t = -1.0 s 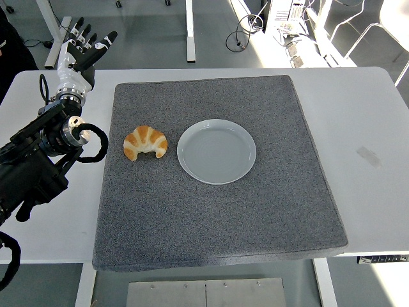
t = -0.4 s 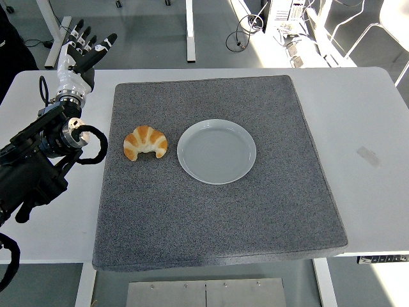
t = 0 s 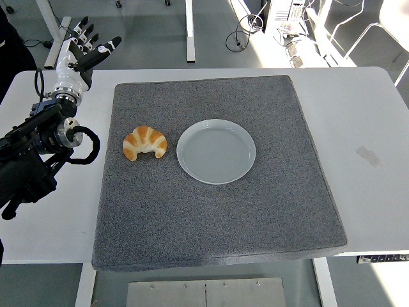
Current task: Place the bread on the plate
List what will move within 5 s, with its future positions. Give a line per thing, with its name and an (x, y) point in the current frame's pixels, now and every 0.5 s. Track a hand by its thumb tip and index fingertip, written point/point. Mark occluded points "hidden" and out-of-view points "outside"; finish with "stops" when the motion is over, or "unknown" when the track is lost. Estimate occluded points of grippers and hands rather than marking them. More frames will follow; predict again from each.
croissant: (146, 142) (146, 142) (146, 142) (146, 142) (146, 142) (146, 142) (146, 142) (146, 142) (146, 142) (145, 138) (155, 118)
white and black robot hand: (120, 39)/(88, 17) (108, 40)/(79, 8) (126, 52)/(111, 5) (135, 90)/(137, 43) (132, 124)/(143, 81) (136, 138)/(150, 97) (142, 154)/(157, 110) (142, 158)/(157, 117) (144, 155)/(157, 127) (145, 148)/(156, 125) (155, 127)/(166, 105)

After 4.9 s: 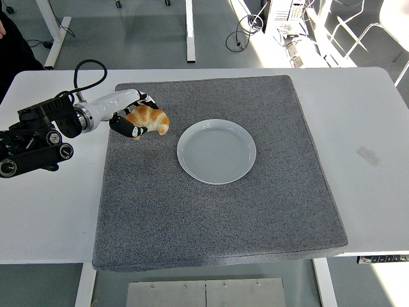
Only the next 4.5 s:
croissant: (148, 120) (178, 110) (204, 117) (214, 137) (213, 146) stops
white and black robot hand: (147, 130)/(158, 108) (177, 119)/(190, 97) (202, 127)/(218, 106) (213, 146)/(228, 126) (212, 155)/(227, 136) (210, 157)/(226, 134) (211, 140)/(225, 108) (212, 79)/(209, 40) (146, 37)/(122, 15) (102, 35)/(80, 24)

